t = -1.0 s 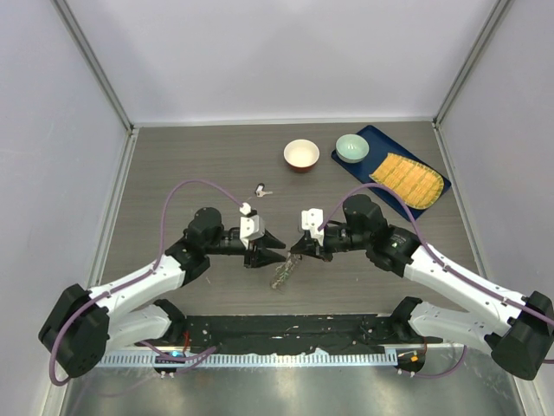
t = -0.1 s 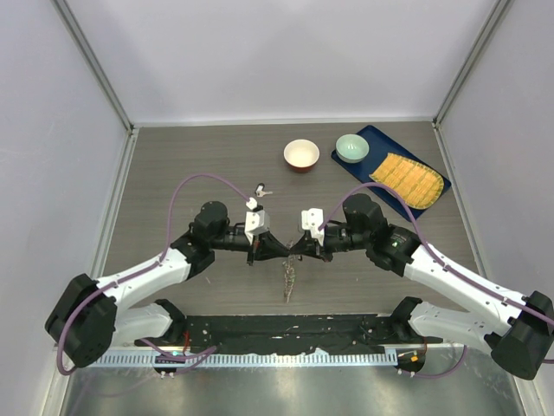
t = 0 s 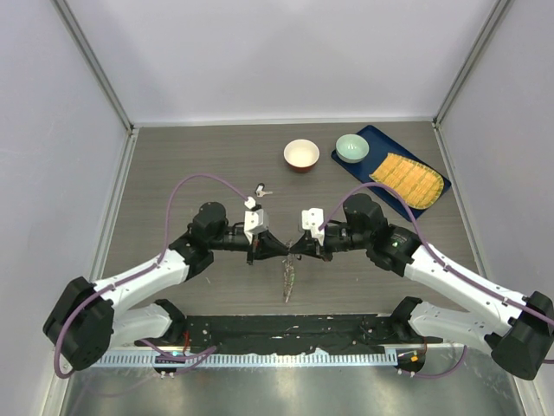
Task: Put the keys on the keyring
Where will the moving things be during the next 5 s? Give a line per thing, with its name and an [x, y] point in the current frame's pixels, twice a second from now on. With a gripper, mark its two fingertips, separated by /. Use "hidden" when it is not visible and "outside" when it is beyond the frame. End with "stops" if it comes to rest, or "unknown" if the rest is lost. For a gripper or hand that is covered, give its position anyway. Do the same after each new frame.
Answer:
large metal keyring with keys: [289, 272] [279, 258] [280, 245] [277, 245] [274, 247] [273, 246] [271, 248] [273, 252] [281, 256] [289, 266] [290, 269]
robot's left gripper: [288, 251]/[288, 251] [276, 238]/[276, 238] [276, 227]/[276, 227] [272, 228]/[272, 228] [269, 228]/[269, 228] [268, 228]/[268, 228] [268, 224]/[268, 224] [260, 225]/[264, 229] [270, 228]/[277, 240] [278, 243]/[281, 261] [283, 250]/[283, 261]
robot's right gripper: [290, 250]/[290, 250] [288, 246]/[288, 245] [286, 243]/[286, 240] [282, 234]/[286, 224] [274, 234]/[279, 225] [276, 230]/[276, 229] [271, 232]/[271, 231] [280, 236]/[280, 235] [285, 241]/[285, 241] [287, 251]/[287, 251] [287, 255]/[287, 254]

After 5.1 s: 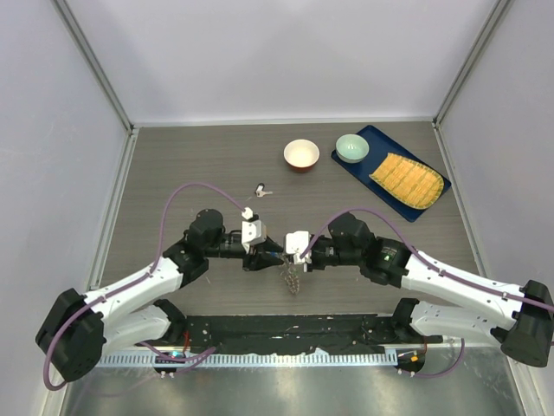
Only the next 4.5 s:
large metal keyring with keys: [290, 270] [289, 272] [281, 264] [277, 259] [278, 254] [294, 240] [313, 211] [317, 233] [332, 222] [335, 221]
robot's left gripper: [283, 251]/[284, 261] [284, 257]/[284, 257] [277, 248]/[277, 248] [274, 242]/[274, 242] [274, 234]/[274, 235] [228, 196]/[252, 211] [193, 198]/[226, 204] [190, 209]/[223, 213] [178, 214]/[211, 208] [153, 213]/[185, 203]
robot's right gripper: [287, 255]/[287, 254] [287, 255]/[287, 254] [286, 247]/[286, 247] [282, 244]/[282, 244] [280, 241]/[280, 240] [302, 219]/[302, 219] [323, 201]/[323, 201] [316, 250]/[316, 250] [318, 227]/[342, 223] [372, 187]/[406, 193]

